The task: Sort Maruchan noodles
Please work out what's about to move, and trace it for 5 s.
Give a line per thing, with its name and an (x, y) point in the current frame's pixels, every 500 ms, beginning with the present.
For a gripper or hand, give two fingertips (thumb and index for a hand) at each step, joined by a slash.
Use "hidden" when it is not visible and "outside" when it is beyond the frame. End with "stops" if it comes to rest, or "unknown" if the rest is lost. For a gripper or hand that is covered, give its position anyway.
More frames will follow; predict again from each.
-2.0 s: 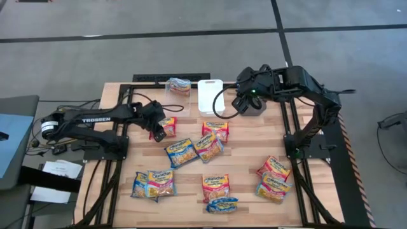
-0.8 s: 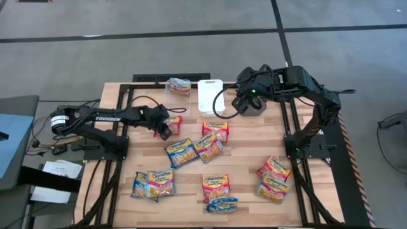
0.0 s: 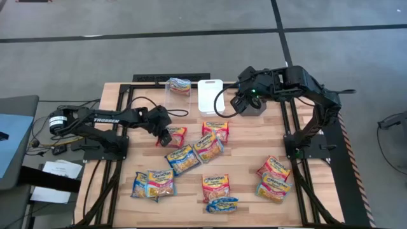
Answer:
red Maruchan noodle packet: (172, 137) (175, 137) (175, 137) (175, 138) (177, 137) (180, 137) stops
robot's left gripper: (171, 136)/(171, 136) (174, 136)/(174, 136) (174, 136)/(174, 137) (174, 133)/(176, 136) (173, 136)/(176, 140) (178, 140)/(178, 140) (180, 135)/(180, 135) (180, 132)/(181, 132) (180, 132)/(180, 132) (175, 121)/(175, 121) (165, 111)/(165, 111)
robot's right gripper: (235, 94)/(243, 87) (230, 108)/(237, 100) (227, 110)/(234, 102) (227, 109)/(234, 102) (227, 109)/(234, 102) (227, 109)/(234, 102) (224, 107)/(229, 100) (211, 119)/(214, 113) (207, 122)/(210, 117) (198, 126)/(201, 121) (184, 128)/(187, 122)

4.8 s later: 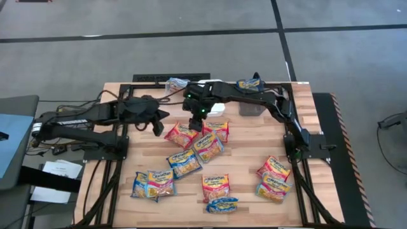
red Maruchan noodle packet: (182, 135) (182, 135) (182, 135) (182, 135) (182, 135) (181, 134) (180, 133) (179, 131) (183, 122) (187, 113) (192, 103)
robot's left gripper: (169, 114)/(169, 114) (159, 104)/(159, 104) (156, 103)/(156, 103) stops
robot's right gripper: (189, 129)/(191, 123) (183, 124)/(186, 118) (181, 135)/(184, 128) (183, 139)/(184, 132) (185, 141)/(185, 135) (184, 138)/(184, 138) (182, 136)/(182, 136) (179, 131)/(179, 130) (184, 123)/(184, 123) (189, 118)/(189, 118) (194, 106)/(194, 106)

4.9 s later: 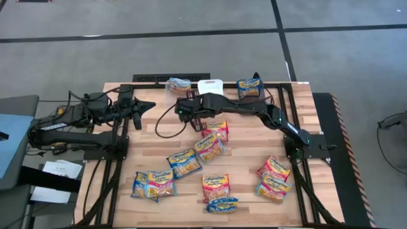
red Maruchan noodle packet: (190, 106) (198, 90) (207, 79) (214, 73) (218, 70) (212, 76) (211, 79) (210, 81) stops
human hand: outside outside (225, 228)/(227, 224) (239, 228)/(240, 223) (248, 227)/(247, 220) (239, 225)/(236, 217) (236, 221)/(231, 211) stops
robot's left gripper: (156, 103)/(156, 103) (155, 102)/(155, 102) (154, 100)/(154, 100) (154, 99)/(154, 99) (152, 95)/(152, 95) (150, 92)/(150, 92) stops
robot's right gripper: (193, 109)/(193, 109) (200, 93)/(200, 93) (213, 75)/(213, 75) (229, 68)/(229, 68) (224, 75)/(224, 74) (217, 81)/(217, 81) (215, 82)/(215, 82) stops

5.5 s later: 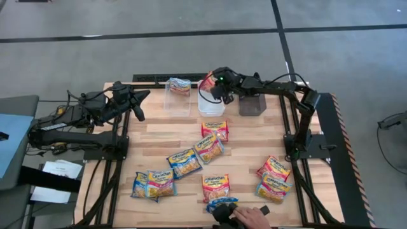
human hand: (237, 221)/(233, 211) (237, 225)/(238, 217) (238, 227)/(240, 221) outside outside outside outside outside outside outside outside
robot's left gripper: (150, 90)/(150, 90) (150, 90)/(150, 90) (150, 90)/(150, 90) (150, 90)/(150, 90) (150, 90)/(150, 90) (143, 88)/(143, 88) (146, 96)/(146, 96) (147, 100)/(147, 100) stops
robot's right gripper: (215, 86)/(214, 84) (216, 87)/(216, 85) (214, 93)/(215, 91) (210, 90)/(211, 89) (210, 98)/(211, 96) (217, 122)/(218, 120) (229, 142)/(230, 139) (250, 154)/(252, 152) (274, 159)/(276, 157) (282, 171)/(289, 164) (278, 179)/(285, 171)

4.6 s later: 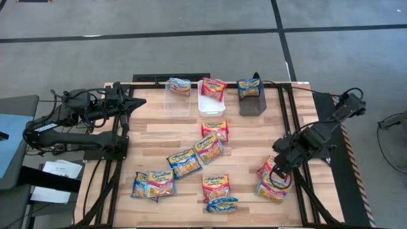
pink and light blue Maruchan noodle packet: (273, 188) (273, 188) (273, 186) (274, 188) (270, 189) (266, 187) (254, 170) (237, 144) (227, 129) (220, 123) (214, 118)
robot's left gripper: (147, 101)/(147, 101) (147, 101)/(147, 101) (147, 101)/(147, 101) (147, 101)/(147, 101) (147, 100)/(147, 100) (146, 96)/(147, 100) (151, 97)/(154, 103) (168, 105)/(171, 111) (180, 106)/(184, 112) (190, 104)/(193, 108) (200, 103)/(203, 107)
robot's right gripper: (282, 173)/(290, 165) (276, 182)/(283, 173) (275, 188)/(281, 178) (275, 190)/(280, 182) (275, 187)/(276, 187) (273, 186)/(273, 186) (264, 170)/(264, 170) (248, 144)/(248, 144) (237, 121)/(237, 121) (224, 109)/(224, 109) (220, 108)/(220, 108)

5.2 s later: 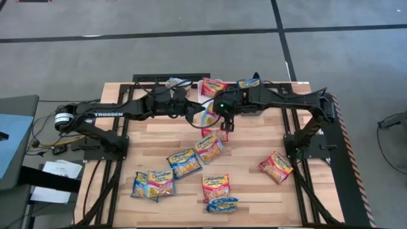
pink and light blue Maruchan noodle packet: (212, 115) (209, 114) (207, 113) (207, 112) (206, 108) (199, 100) (182, 92) (179, 90) stops
robot's left gripper: (202, 104)/(205, 108) (204, 109)/(207, 112) (205, 110)/(208, 114) (205, 110)/(207, 112) (205, 110)/(207, 112) (196, 98)/(198, 99) (175, 89)/(177, 91) stops
robot's right gripper: (220, 111)/(220, 111) (219, 111)/(219, 111) (214, 111)/(214, 111) (215, 111)/(215, 111) (215, 113)/(216, 108) (218, 105)/(220, 97) (224, 102)/(225, 94) stops

